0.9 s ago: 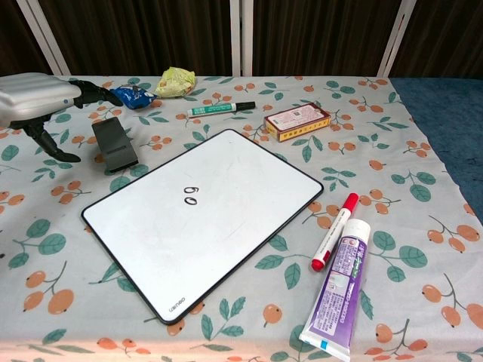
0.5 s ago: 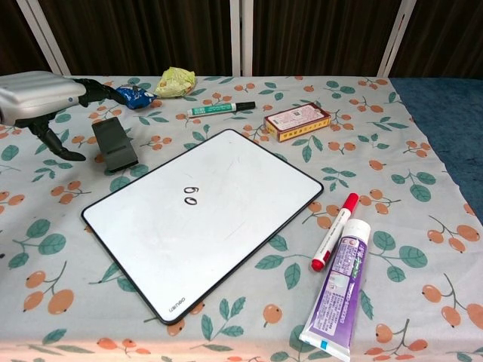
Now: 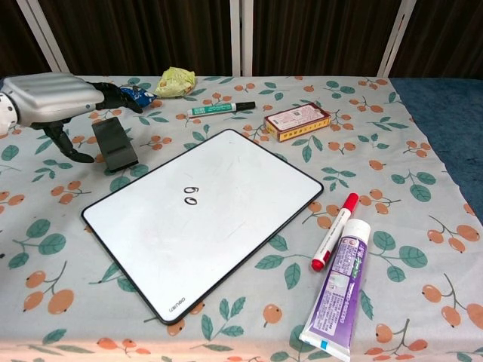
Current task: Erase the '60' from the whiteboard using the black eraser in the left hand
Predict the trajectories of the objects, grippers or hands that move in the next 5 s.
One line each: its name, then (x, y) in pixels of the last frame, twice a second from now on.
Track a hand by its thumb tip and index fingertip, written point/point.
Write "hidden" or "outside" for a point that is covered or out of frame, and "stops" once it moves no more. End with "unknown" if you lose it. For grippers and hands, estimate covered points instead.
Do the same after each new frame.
black whiteboard eraser: (115, 145) (115, 145) (117, 143) (124, 137) (153, 160) (162, 195) (178, 196) (203, 181) (196, 186) (140, 175) (83, 150)
five-fingered robot hand: (94, 161)/(142, 112) (101, 158)/(138, 127) (107, 155)/(134, 135) (117, 150)/(139, 131) (141, 174)/(170, 151) (148, 207)/(180, 184) (166, 207)/(195, 185) (195, 193)/(220, 172) (186, 198)/(214, 177) (129, 189)/(158, 168) (78, 164)/(101, 143)

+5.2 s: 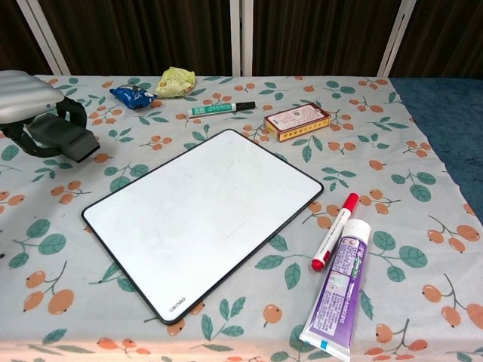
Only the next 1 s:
black whiteboard eraser: (63, 137) (69, 146) (69, 146)
five-fingered robot hand: (61, 151)/(80, 130) (64, 159)/(109, 110) outside

